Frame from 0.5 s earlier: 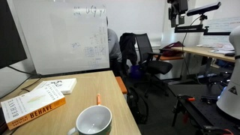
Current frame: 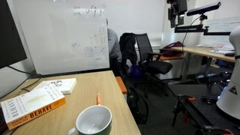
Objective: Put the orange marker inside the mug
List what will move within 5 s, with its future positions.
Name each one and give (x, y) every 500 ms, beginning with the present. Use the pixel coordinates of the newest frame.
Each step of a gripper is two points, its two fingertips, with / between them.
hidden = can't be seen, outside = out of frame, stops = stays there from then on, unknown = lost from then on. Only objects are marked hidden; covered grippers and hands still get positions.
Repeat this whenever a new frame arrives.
orange marker: (99, 100) (99, 100) (99, 100) (99, 100) (99, 100) (98, 99) (98, 99) (98, 97) (107, 92) (117, 95) (113, 107)
gripper: (172, 28)/(180, 25) (152, 43)/(150, 42) (127, 67)/(114, 69) (116, 87)/(100, 91) (106, 94)/(94, 97) (102, 97)/(93, 99) (99, 98)/(96, 99) (95, 92)/(92, 92) (107, 90)/(103, 90) (117, 98)/(112, 98) (112, 112)/(107, 112)

